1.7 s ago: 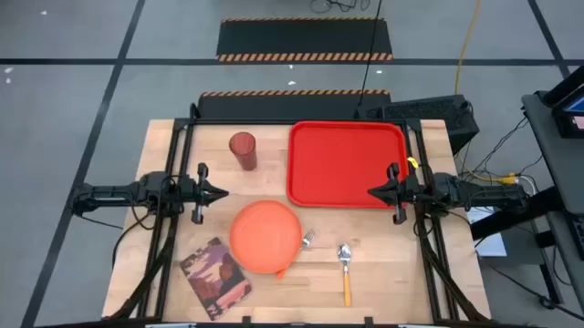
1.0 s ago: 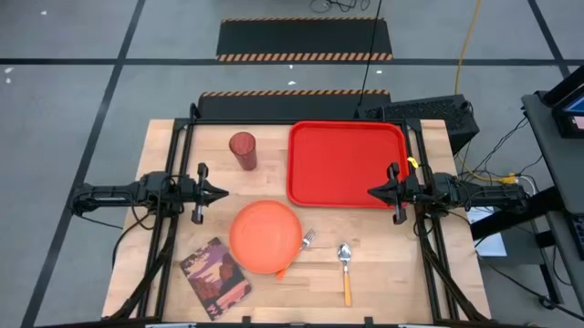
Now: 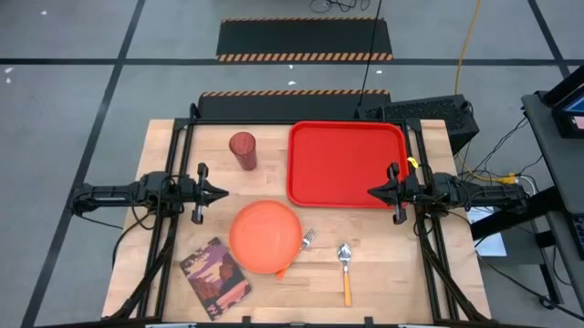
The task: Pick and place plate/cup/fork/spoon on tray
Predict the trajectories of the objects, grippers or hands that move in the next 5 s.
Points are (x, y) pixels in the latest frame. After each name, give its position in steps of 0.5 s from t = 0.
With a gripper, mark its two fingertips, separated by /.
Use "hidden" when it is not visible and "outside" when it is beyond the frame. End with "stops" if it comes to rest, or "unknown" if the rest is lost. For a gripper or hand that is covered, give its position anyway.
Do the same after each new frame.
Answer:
robot's left gripper: (228, 193)/(228, 195) (228, 193)/(228, 195) (228, 193)/(228, 195) (228, 193)/(228, 195) (228, 191)/(228, 193) (227, 188)/(227, 189) (222, 183)/(222, 185) (201, 169)/(201, 171) (197, 147)/(197, 149) (240, 131)/(240, 133) (248, 139)/(249, 143)
robot's right gripper: (368, 192)/(368, 192) (368, 192)/(368, 192) (368, 192)/(368, 192) (368, 192)/(368, 192) (368, 192)/(368, 192) (368, 192)/(368, 192) (368, 192)/(368, 192) (368, 192)/(368, 192) (368, 183)/(368, 183) stops

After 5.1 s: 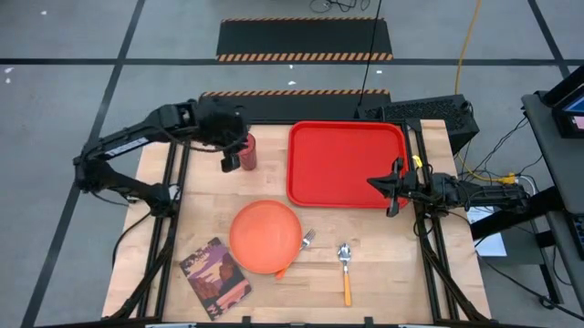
red translucent cup: (244, 151) (244, 151) (244, 151) (244, 151) (251, 147) (269, 128) (296, 111) (307, 116) (304, 127) stops
robot's left gripper: (248, 141)/(249, 146) (243, 144)/(245, 155) (240, 148)/(241, 159) (243, 153)/(243, 158) (248, 153)/(248, 154) (264, 138)/(264, 139) (286, 119)/(286, 120) (305, 122)/(305, 122) (300, 134)/(300, 135) (302, 132)/(301, 135) (303, 127)/(302, 131)

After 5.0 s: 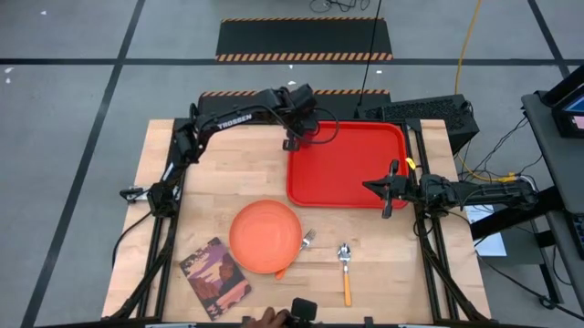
orange plate: (266, 237) (266, 237) (266, 237) (266, 237) (266, 237) (266, 236) (266, 235) (267, 234) (268, 231) (278, 235) (280, 233)
robot's left gripper: (303, 127)/(302, 131) (304, 130)/(304, 134) (301, 150)/(301, 154) (284, 235)/(283, 240) (275, 275)/(274, 286) (269, 274)/(269, 287) (267, 269)/(267, 279) (261, 265)/(261, 271) (259, 262)/(259, 262) stops
robot's right gripper: (363, 184)/(363, 184) (363, 183)/(363, 183) (363, 183)/(363, 183) (363, 182)/(363, 182) (357, 195)/(357, 195) (350, 209)/(350, 209) (337, 225)/(337, 225) (320, 250)/(320, 250) (317, 249)/(316, 247) (317, 255)/(315, 245) (312, 255)/(310, 248)

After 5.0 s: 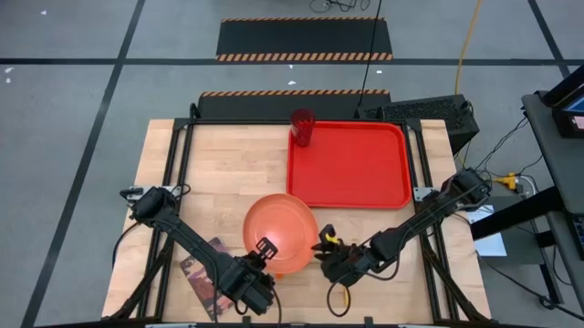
orange plate: (280, 233) (289, 224) (297, 214) (320, 196) (340, 172) (348, 158) (345, 152) (341, 156) stops
robot's left gripper: (261, 260)/(260, 261) (265, 255)/(263, 257) (268, 235)/(265, 246) (248, 244)/(252, 259) (256, 249)/(262, 261) (264, 257)/(270, 269) (266, 256)/(271, 269) (267, 256)/(272, 269) (267, 256)/(272, 269) (270, 254)/(276, 266) (293, 254)/(298, 266)
robot's right gripper: (312, 255)/(310, 248) (312, 251)/(311, 250) (312, 250)/(312, 250) (335, 230)/(335, 230) (343, 202)/(343, 202) (342, 189)/(343, 189) (337, 183)/(337, 183) (331, 186)/(331, 186) (328, 189)/(329, 186) (325, 194)/(327, 188) (332, 204)/(334, 197)

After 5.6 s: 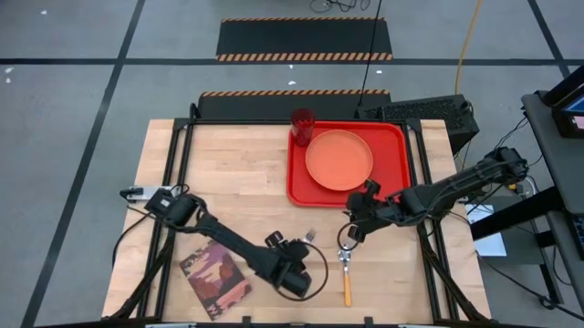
fork with orange handle: (296, 253) (296, 254) (297, 254) (300, 244) (305, 227) (309, 211) (319, 208) (334, 216) (339, 222) (339, 221) (342, 219)
robot's left gripper: (294, 248)/(301, 258) (295, 243)/(302, 252) (297, 245)/(303, 253) (301, 246)/(302, 248) (294, 215)/(295, 216) (309, 199)/(310, 201) (324, 203)/(324, 204) (340, 213)/(341, 214) (343, 220)/(344, 221) (339, 220)/(341, 230) (327, 219)/(330, 230)
robot's right gripper: (342, 210)/(345, 204) (342, 210)/(345, 204) (343, 211)/(345, 205) (343, 211)/(345, 205) (346, 218)/(348, 210) (327, 219)/(328, 211) (324, 224)/(324, 211) (322, 227)/(322, 211) (323, 225)/(323, 220) (323, 220)/(323, 220) (327, 215)/(327, 215)

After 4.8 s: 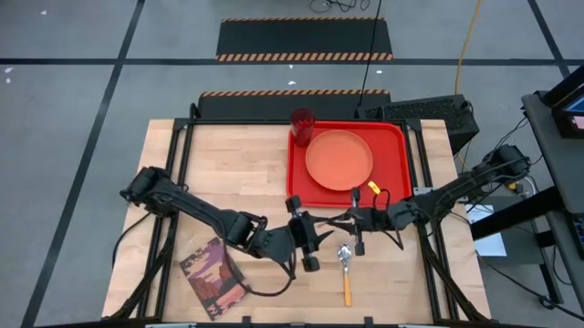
fork with orange handle: (339, 220) (342, 219) (342, 223) (342, 224) (340, 218) (337, 210) (334, 203) (332, 200) (329, 201) (331, 199) (335, 197)
robot's left gripper: (331, 219)/(334, 231) (325, 213)/(329, 223) (336, 215)/(340, 229) (343, 210)/(348, 224) (346, 213)/(346, 214) (339, 196)/(339, 196) (333, 184)/(334, 184) (335, 187)/(336, 187) (335, 189)/(335, 189) (332, 187)/(332, 187) (338, 187)/(338, 187)
robot's right gripper: (325, 220)/(325, 220) (328, 216)/(328, 216) (329, 225)/(329, 225) (329, 227)/(329, 227) (329, 224)/(329, 224) (330, 202)/(332, 195) (339, 190)/(344, 182) (336, 196)/(341, 187) (335, 197)/(341, 188) (335, 206)/(339, 196) (336, 198)/(342, 189)

